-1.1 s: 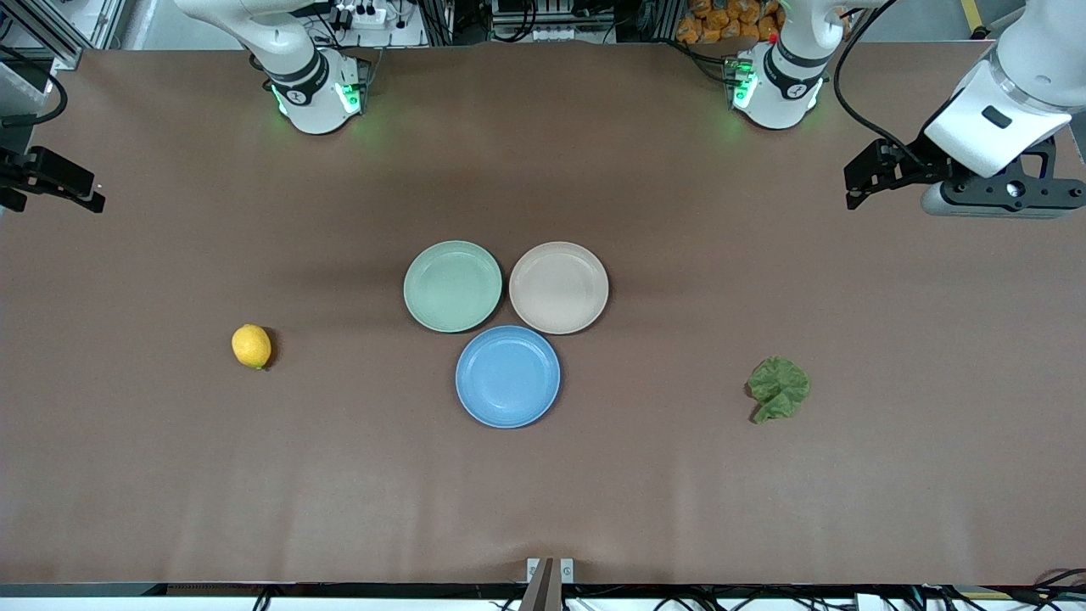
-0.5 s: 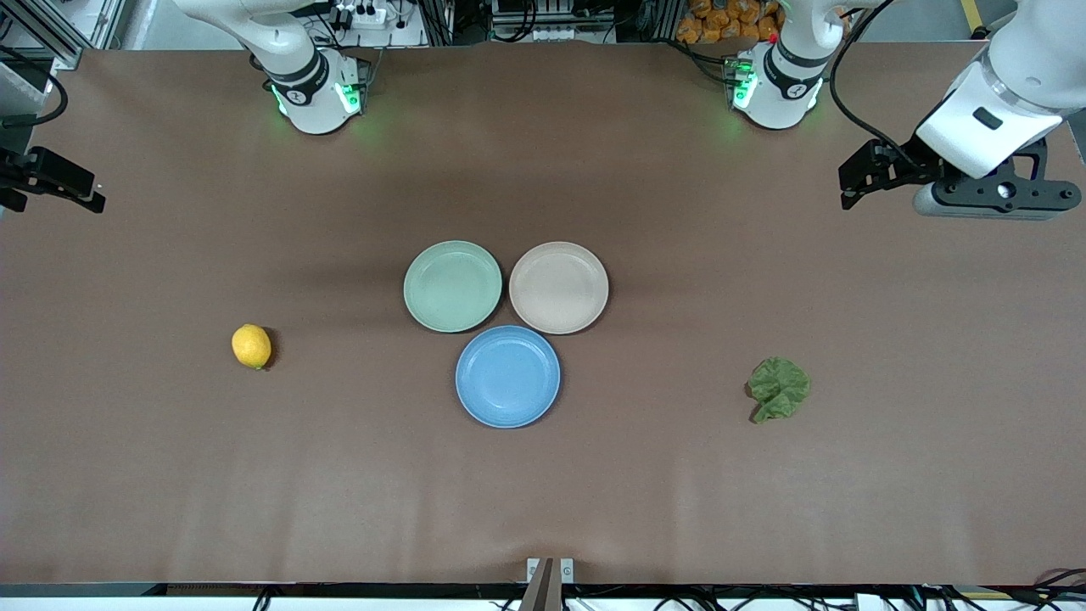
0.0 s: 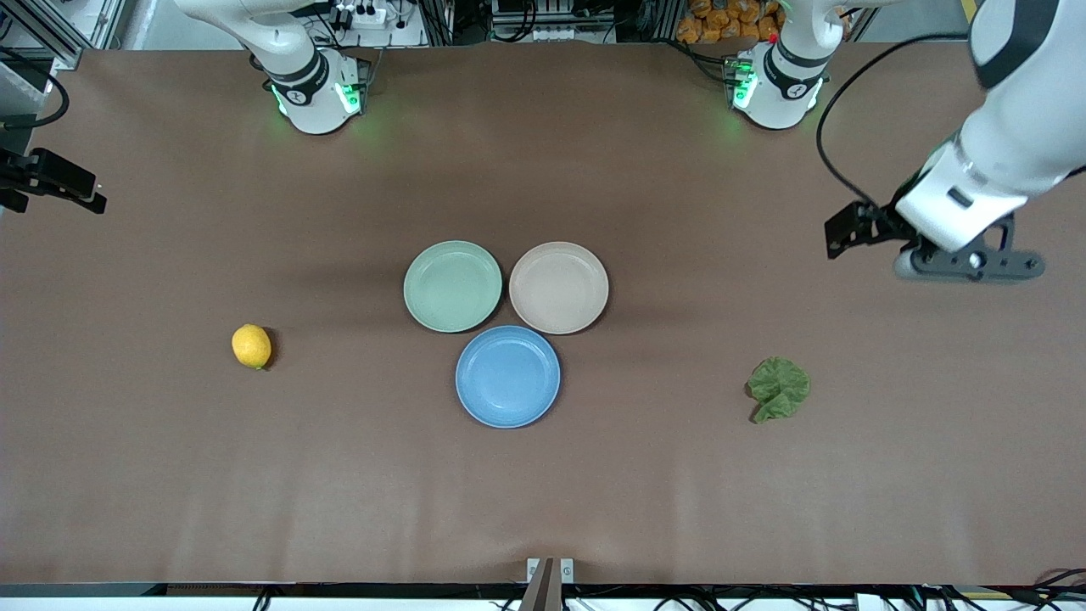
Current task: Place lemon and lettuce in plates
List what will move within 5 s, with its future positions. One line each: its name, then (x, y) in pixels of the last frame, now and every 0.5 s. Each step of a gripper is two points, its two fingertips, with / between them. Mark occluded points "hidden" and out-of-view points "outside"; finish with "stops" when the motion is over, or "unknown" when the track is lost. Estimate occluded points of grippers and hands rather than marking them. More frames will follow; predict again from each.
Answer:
yellow lemon: (251, 346) (251, 346) (251, 346) (251, 346) (251, 346) (252, 348) (255, 349) (265, 350) (276, 348) (309, 355) (367, 367)
green lettuce leaf: (777, 389) (777, 389) (777, 389) (777, 389) (777, 389) (777, 389) (780, 392) (775, 387) (744, 356) hidden hidden
robot's left gripper: (831, 255)/(898, 259) (800, 321)/(860, 323) (783, 360)/(837, 365) (773, 381)/(823, 389) (757, 391)/(804, 400) (761, 397)/(796, 403) (776, 404)/(778, 404) (772, 402)/(774, 402) (751, 369)/(752, 369) (676, 324)/(677, 324) (621, 290)/(622, 290)
robot's right gripper: (30, 206)/(102, 207) (52, 225)/(120, 225) (118, 275)/(177, 272) (168, 308)/(221, 302) (201, 330)/(249, 322) (221, 347)/(267, 339) (234, 352)/(277, 344) (260, 357)/(287, 351) (265, 353)/(293, 345) (284, 361)/(313, 355) (358, 377)/(388, 370)

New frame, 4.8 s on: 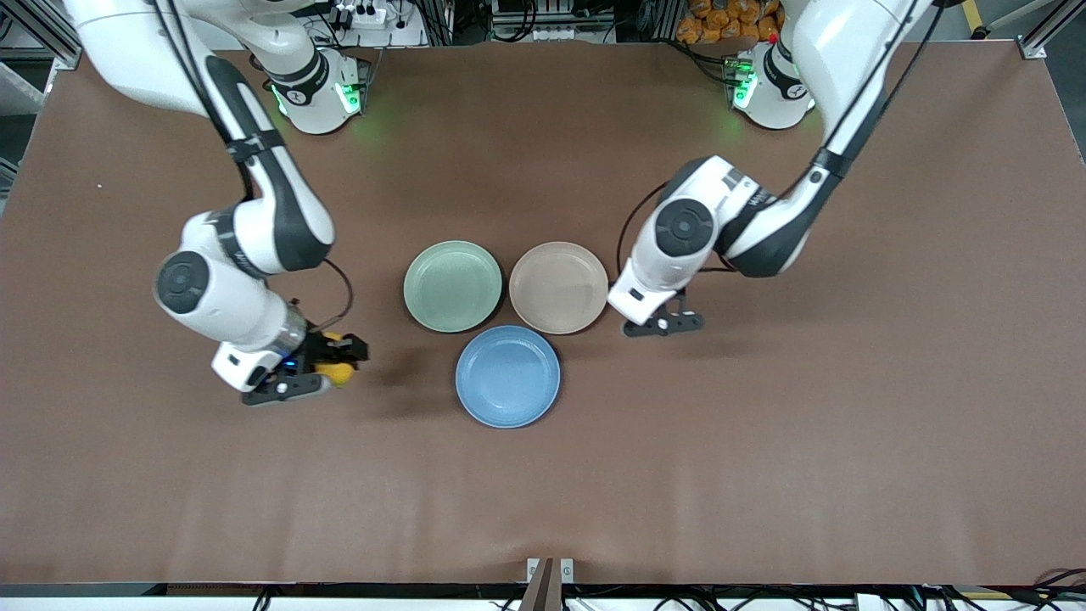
yellow lemon: (336, 362) (423, 377) (481, 394) (495, 392) stops
robot's left gripper: (638, 301)/(639, 300) (586, 280)/(588, 279) (550, 276)/(575, 270) (605, 340)/(649, 323) (696, 389)/(742, 371) (752, 365)/(801, 350) (758, 321)/(807, 310) (775, 292)/(826, 282) (807, 288)/(863, 275) (841, 272)/(906, 264) (856, 224)/(926, 221)
robot's right gripper: (326, 373)/(356, 366) (416, 389)/(446, 382) (472, 407)/(500, 399) (489, 402)/(516, 395) (481, 401)/(524, 391) (473, 397)/(516, 388) (412, 373)/(461, 364) (291, 343)/(342, 331) (208, 308)/(264, 301) (143, 275)/(203, 272) (69, 243)/(140, 242)

